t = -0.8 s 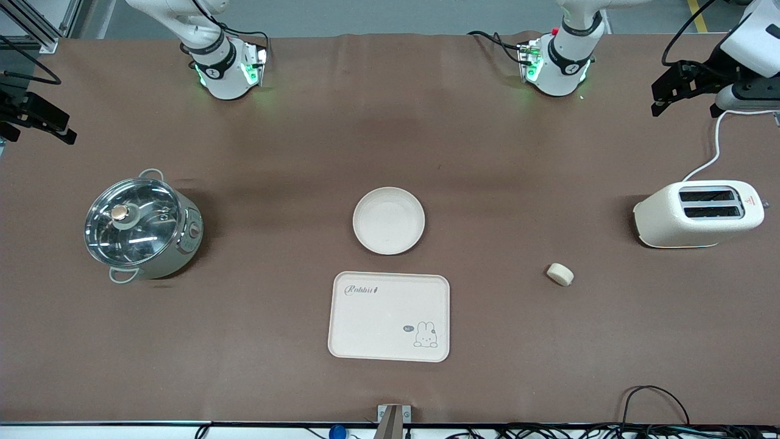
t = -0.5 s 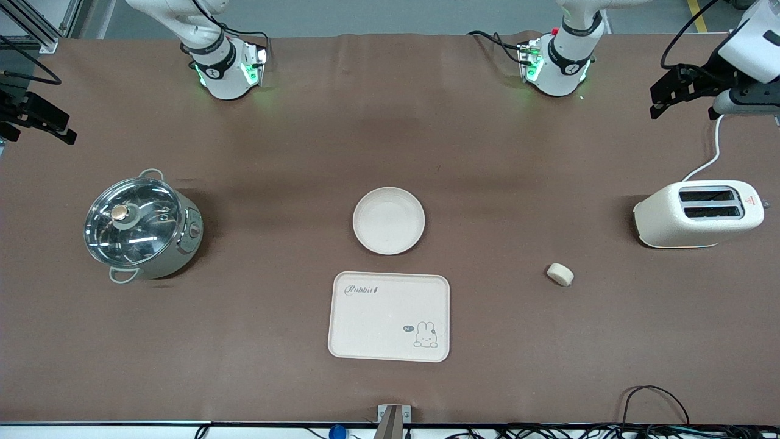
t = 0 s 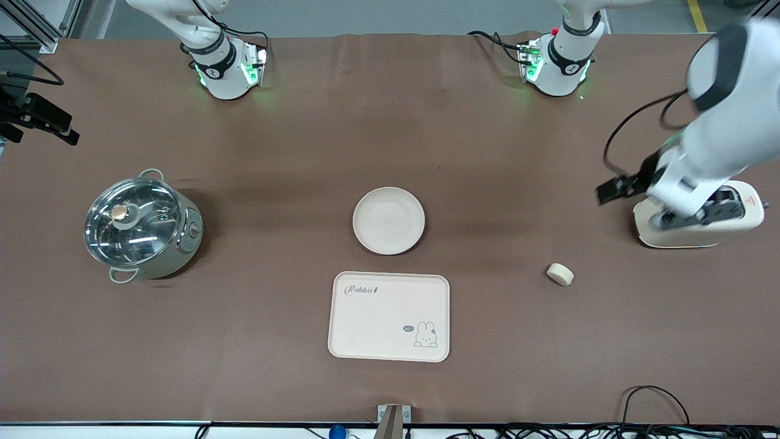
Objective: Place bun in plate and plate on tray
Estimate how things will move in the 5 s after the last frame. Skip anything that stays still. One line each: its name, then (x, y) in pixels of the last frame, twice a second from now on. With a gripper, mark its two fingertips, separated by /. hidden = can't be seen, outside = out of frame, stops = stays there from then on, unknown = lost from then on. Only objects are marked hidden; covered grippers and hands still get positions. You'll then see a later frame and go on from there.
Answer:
small white bun: (559, 274) (559, 274) (559, 274) (542, 274) (528, 273) hidden hidden hidden hidden (395, 252) (393, 266)
round cream plate: (389, 221) (389, 221) (389, 221) (389, 221) (389, 221) (389, 221) (389, 221) (389, 222) (390, 228) (391, 234) (390, 247)
robot's left gripper: (600, 202)/(642, 194) (555, 271)/(583, 249) (547, 287)/(568, 264) (554, 281)/(563, 271) (480, 271)/(484, 267) (410, 239)/(416, 235) (394, 236)/(403, 229) (383, 242)/(404, 227) (489, 269)/(522, 247) (622, 224)/(670, 209) (689, 146)/(745, 139)
robot's right gripper: (24, 139)/(76, 141) (90, 169)/(133, 166) (186, 213)/(219, 214) (263, 222)/(292, 222) (308, 223)/(336, 223) (324, 222)/(351, 222) (338, 221)/(359, 222) (348, 223)/(360, 223) (355, 224)/(357, 224) (356, 228)/(358, 229) (353, 240)/(355, 240)

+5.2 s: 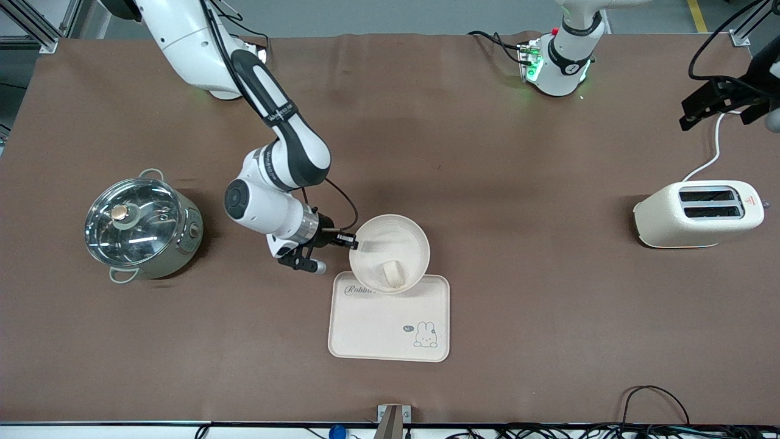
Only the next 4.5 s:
small white bun: (392, 273) (369, 305) (374, 326) (387, 328) stops
round cream plate: (390, 254) (367, 284) (371, 308) (384, 310) stops
robot's left gripper: (684, 126)/(740, 120) (676, 127)/(731, 122) (676, 128)/(731, 122) (677, 134)/(732, 129) (680, 137)/(735, 132) (681, 145)/(736, 139) (681, 152)/(736, 147) (683, 150)/(738, 145) stops
robot's right gripper: (354, 246)/(355, 246) (330, 275)/(332, 276) (336, 299)/(337, 300) (351, 302)/(352, 302) (344, 302)/(359, 305) (318, 310)/(347, 315) (279, 277)/(309, 284) (204, 207)/(241, 211) (86, 175)/(129, 177) outside/(51, 125)

